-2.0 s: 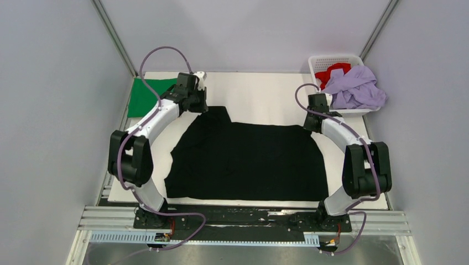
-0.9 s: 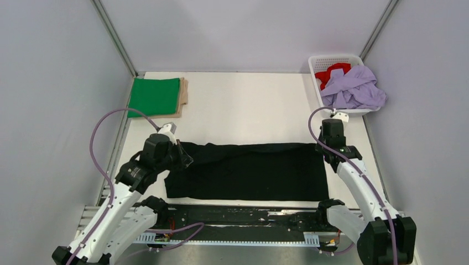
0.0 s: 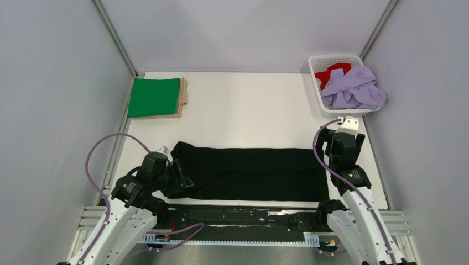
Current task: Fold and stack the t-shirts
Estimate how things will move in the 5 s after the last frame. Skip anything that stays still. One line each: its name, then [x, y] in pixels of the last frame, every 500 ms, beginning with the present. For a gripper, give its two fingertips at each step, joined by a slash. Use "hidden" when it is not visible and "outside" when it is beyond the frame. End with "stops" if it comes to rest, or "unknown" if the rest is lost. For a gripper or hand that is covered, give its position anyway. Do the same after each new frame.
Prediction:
robot's left gripper: [182, 188]/[192, 183] [193, 167]/[211, 162] [205, 160]/[222, 157] [207, 170]/[225, 169] [210, 175]/[229, 177] [221, 183]/[238, 191] [198, 162]/[218, 163] [190, 163]/[207, 156] [189, 158]/[205, 150] [189, 155]/[205, 146] [181, 152]/[197, 143]
robot's right gripper: [324, 139]/[348, 144] [327, 130]/[347, 143] [305, 134]/[325, 142] [307, 133]/[327, 142] [307, 133]/[327, 142] [304, 134]/[324, 143] [269, 148]/[285, 148] [218, 172]/[228, 163] [215, 189]/[221, 177] [218, 199]/[222, 182] [211, 180]/[221, 164]

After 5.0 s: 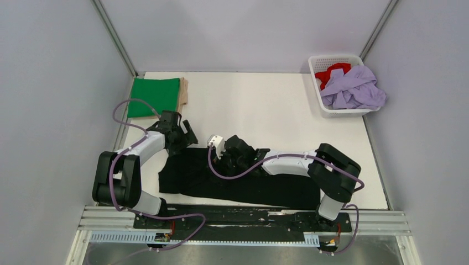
black t-shirt: [241, 178] [240, 178] [240, 177] [240, 177] [240, 177] [240, 177] [240, 177] [238, 175] [239, 176] [244, 152] [239, 143]
robot's left gripper: [180, 152]/[196, 142] [178, 151]/[194, 141] [178, 150]/[194, 141] [178, 149]/[193, 139] [176, 140]/[193, 131] [183, 158]/[198, 148] [181, 151]/[197, 141] [178, 139]/[194, 130] [195, 175]/[211, 166] [206, 132]/[220, 122] [237, 96]/[249, 88]
robot's right gripper: [210, 179]/[220, 163] [201, 176]/[211, 160] [203, 184]/[209, 170] [212, 202]/[213, 187] [210, 183]/[216, 166] [194, 192]/[198, 176] [206, 207]/[207, 190] [215, 186]/[222, 169] [254, 157]/[271, 156] [259, 162]/[277, 163] [229, 189]/[244, 180]

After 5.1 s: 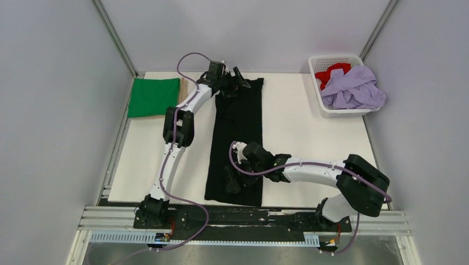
black t-shirt: [237, 141] [237, 141] [237, 141] [237, 141] [237, 141] [238, 136] [238, 122] [238, 117] stops
robot's left gripper: [239, 95]/[250, 87] [229, 98]/[244, 91] [202, 163]/[220, 160] [201, 195]/[214, 193] [211, 196]/[215, 195] [218, 185]/[218, 185] [221, 142]/[221, 142] [221, 127]/[221, 127] [216, 122]/[226, 119] [204, 129]/[221, 125] [207, 146]/[217, 142]
robot's right gripper: [227, 190]/[241, 180] [238, 161]/[255, 157] [257, 190]/[268, 191] [254, 200]/[261, 202] [255, 201]/[258, 202] [251, 190]/[252, 190] [251, 143]/[251, 143] [256, 128]/[256, 128] [253, 120]/[260, 122] [253, 125]/[269, 128] [250, 144]/[264, 151]

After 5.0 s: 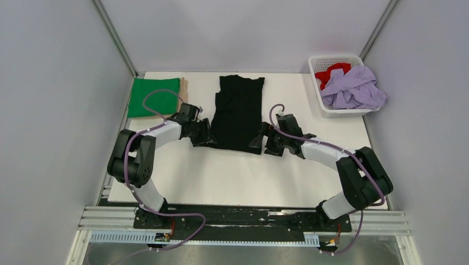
black t-shirt: [238, 115] [238, 115] [236, 122] [233, 135] [232, 135] [232, 133] [232, 130] [232, 130] [233, 130] [237, 141] [242, 152]
robot's left gripper: [208, 145]/[216, 142] [214, 145]/[214, 145] [212, 149]/[212, 149] [199, 157]/[199, 157] [204, 129]/[204, 129] [208, 113]/[208, 113] [210, 110]/[211, 110] [206, 106]/[221, 99] [219, 108]/[231, 99] [218, 127]/[231, 118] [204, 131]/[221, 124]
robot's right gripper: [250, 145]/[264, 151] [253, 150]/[258, 152] [252, 152]/[252, 152] [247, 171]/[247, 171] [257, 142]/[258, 142] [259, 125]/[259, 126] [258, 118]/[259, 120] [252, 111]/[261, 119] [243, 109]/[252, 118] [245, 122]/[255, 130] [259, 122]/[273, 126]

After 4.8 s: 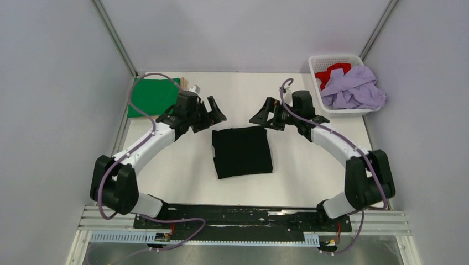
black t-shirt: [242, 152] [243, 152] [246, 151] [241, 140] [205, 111] [175, 96] [170, 94] [166, 93] [158, 93] stops
robot's left gripper: [209, 126]/[225, 118] [206, 154]/[223, 147] [227, 153]/[234, 149] [229, 136]/[229, 136] [190, 101]/[190, 101] [166, 79]/[166, 79] [160, 74]/[160, 74] [154, 77]/[154, 77] [130, 79]/[149, 82] [142, 85]/[161, 78] [163, 129]/[182, 123]
robot's right gripper: [251, 120]/[264, 125] [273, 131]/[290, 136] [282, 133]/[301, 139] [288, 134]/[308, 139] [290, 135]/[311, 140] [292, 136]/[313, 141] [293, 137]/[314, 142] [294, 137]/[315, 143] [295, 139]/[316, 144] [300, 134]/[320, 143] [305, 138]/[324, 149]

